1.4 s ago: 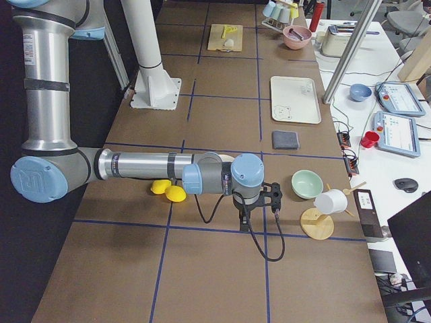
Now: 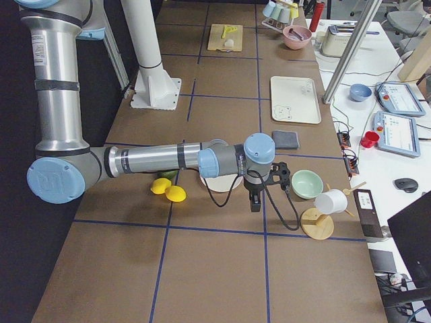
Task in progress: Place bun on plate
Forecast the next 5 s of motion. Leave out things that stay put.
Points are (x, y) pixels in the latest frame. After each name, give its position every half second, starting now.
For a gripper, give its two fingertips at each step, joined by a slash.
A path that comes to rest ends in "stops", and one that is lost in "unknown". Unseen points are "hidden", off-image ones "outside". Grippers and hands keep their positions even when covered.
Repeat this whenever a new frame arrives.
round cream plate: (222, 174) (222, 174) (222, 174) (222, 174) (222, 174) (222, 172) (222, 170) (222, 168) (228, 152) (236, 122) (236, 96)
robot's right gripper: (251, 186)/(253, 208) (249, 174)/(249, 195) (242, 170)/(240, 189) (230, 172)/(228, 190) (224, 175)/(222, 193) (222, 181)/(220, 198) (220, 184)/(219, 197) (219, 190)/(219, 193) (222, 173)/(221, 174) (236, 129)/(236, 130) (233, 103)/(233, 103)

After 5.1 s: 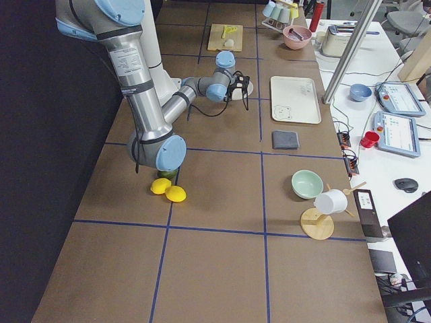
round cream plate: (236, 88) (234, 91) (232, 94) stops
robot's left gripper: outside outside outside outside outside/(245, 2) (237, 9)/(236, 15) (230, 26)/(229, 33) (231, 35)/(230, 42) (230, 39)/(230, 45) stops
robot's right gripper: (231, 100)/(231, 100) (227, 100)/(226, 101) (226, 102)/(226, 103) (229, 93)/(226, 103) (236, 89)/(233, 102) (247, 98)/(246, 111) (252, 114)/(254, 129) (252, 129)/(255, 145) (250, 136)/(253, 152) stops

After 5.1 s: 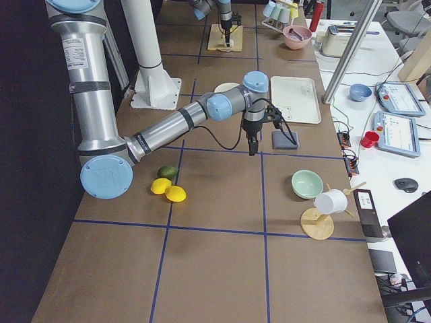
white bun: (229, 43) (231, 44) (232, 45) (233, 49) (232, 66) (231, 83) (230, 90) (230, 93) stops
robot's left gripper: (229, 41)/(228, 46) (228, 42)/(228, 45) (228, 42)/(228, 44) (235, 47)/(235, 50) (233, 66)/(233, 69) (229, 84)/(230, 87) (229, 91)/(230, 94) (229, 90)/(230, 96) (232, 80)/(233, 89) (241, 50)/(241, 59) (253, 18)/(251, 26)
robot's right gripper: (248, 138)/(252, 155) (249, 138)/(252, 154) (249, 138)/(252, 154) (246, 144)/(249, 161) (241, 153)/(243, 171) (239, 157)/(241, 176) (239, 157)/(241, 176) (239, 157)/(241, 176) (239, 158)/(241, 177) (238, 173)/(243, 195) (234, 194)/(240, 218)

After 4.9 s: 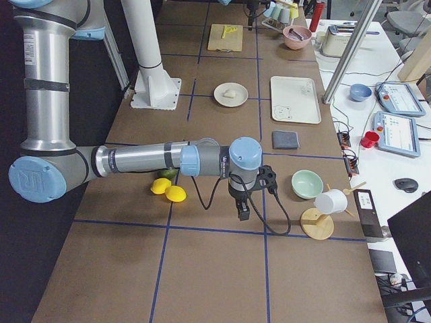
robot's left gripper: (250, 26)/(248, 35) outside/(253, 6) outside outside outside stops
robot's right gripper: (236, 190)/(242, 213) (229, 201)/(234, 224) (231, 202)/(235, 225) (232, 201)/(236, 224) stops

